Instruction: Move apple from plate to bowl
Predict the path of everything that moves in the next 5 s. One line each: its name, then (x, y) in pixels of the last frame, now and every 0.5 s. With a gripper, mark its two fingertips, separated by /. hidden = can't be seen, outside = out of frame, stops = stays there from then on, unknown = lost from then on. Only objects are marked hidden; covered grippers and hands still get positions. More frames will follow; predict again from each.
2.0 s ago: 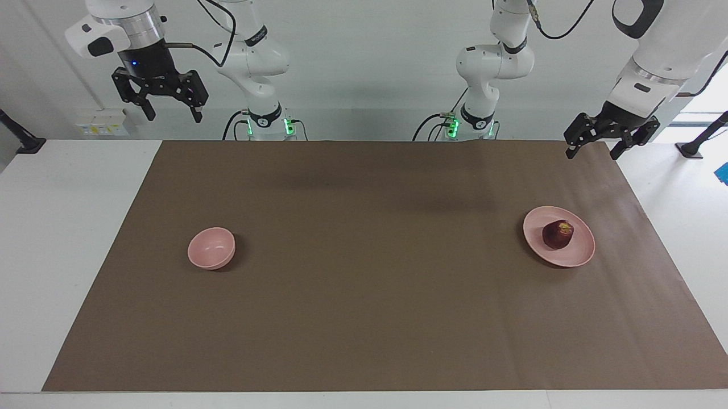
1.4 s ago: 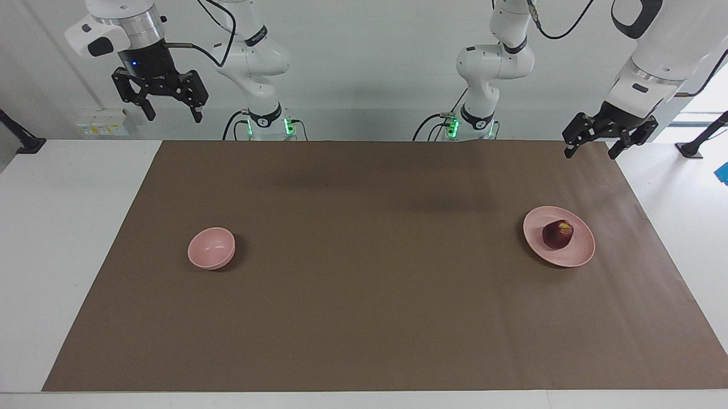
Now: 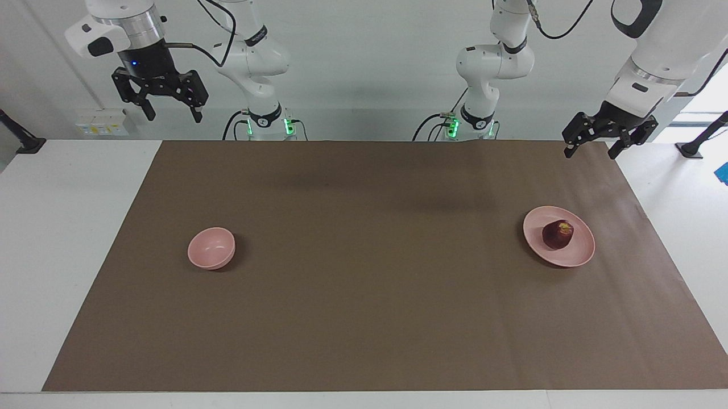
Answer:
dark red apple: (557, 234) (557, 234) (557, 234) (557, 234) (557, 234) (557, 234) (557, 234) (556, 225) (554, 221) (525, 207) (467, 193)
robot's left gripper: (569, 154)/(610, 155) (576, 155)/(616, 158) (583, 177)/(621, 180) (573, 205)/(608, 208) (560, 231)/(592, 234) (550, 237)/(581, 238) (546, 236)/(573, 236) (546, 226)/(570, 227) (537, 213)/(557, 211) (495, 209)/(509, 202) (457, 199)/(467, 188)
robot's right gripper: (152, 116)/(195, 119) (141, 115)/(184, 119) (157, 141)/(199, 143) (204, 157)/(240, 159) (252, 171)/(285, 175) (293, 175)/(324, 183) (322, 180)/(348, 190) (334, 180)/(355, 193) (342, 186)/(364, 196) (339, 196)/(367, 192) (348, 198)/(373, 183)

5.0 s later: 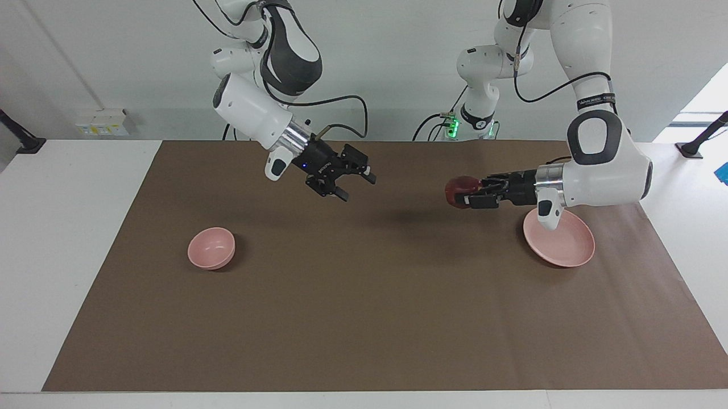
dark red apple: (462, 192) (443, 184) (413, 176) (386, 171) (371, 164) (363, 159) (364, 160) stops
robot's left gripper: (454, 198)/(464, 186) (416, 182)/(426, 168) (389, 187)/(396, 168) (373, 180)/(381, 161) (367, 173)/(375, 155) (359, 168)/(368, 149) (360, 170)/(368, 151) stops
robot's right gripper: (349, 198)/(374, 182) (358, 190)/(378, 167) (371, 178)/(388, 154) (367, 180)/(385, 156) (363, 182)/(381, 159) (362, 183)/(379, 160) (362, 183)/(379, 160) (365, 182)/(380, 163) stops

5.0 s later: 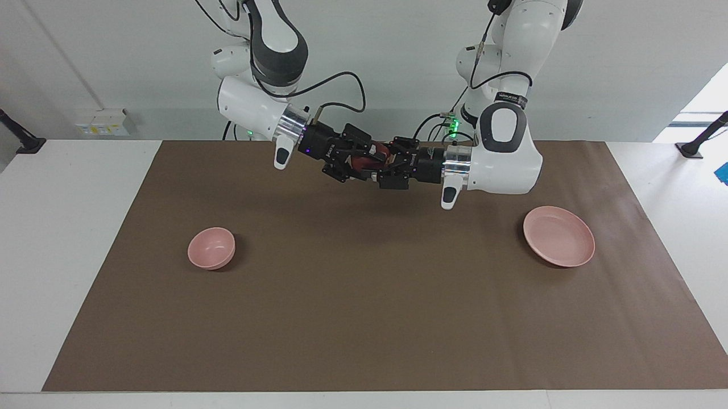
dark red apple: (370, 159) (367, 160) (309, 179) (277, 193) (211, 224) (195, 240) (204, 246) (208, 245) stops
robot's left gripper: (364, 173)/(374, 149) (396, 191)/(405, 169) (422, 203)/(434, 182) (469, 218)/(477, 196) (500, 223)/(516, 203) (540, 200)/(568, 192) (562, 170)/(597, 166) (563, 154)/(601, 152) stops
robot's right gripper: (370, 179)/(383, 162) (369, 179)/(384, 162) (309, 196)/(326, 182) (247, 216)/(270, 207) (197, 237)/(225, 228) (179, 253)/(209, 243) (191, 259)/(218, 249) (195, 258)/(222, 248) stops

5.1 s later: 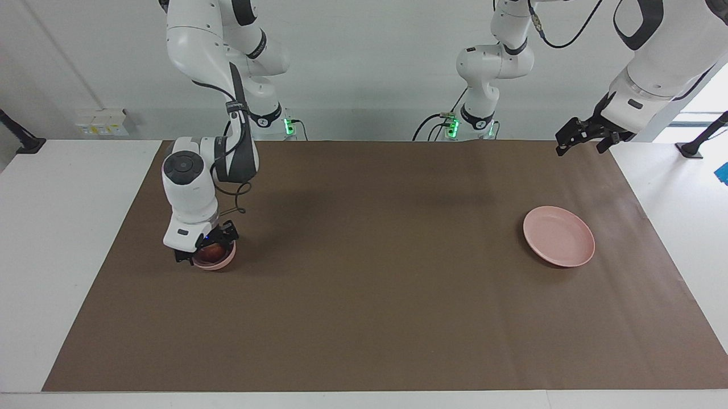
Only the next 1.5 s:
robot's right gripper: (192, 259)/(225, 246) (184, 240)/(222, 237) (186, 191)/(226, 192) (172, 139)/(215, 140)

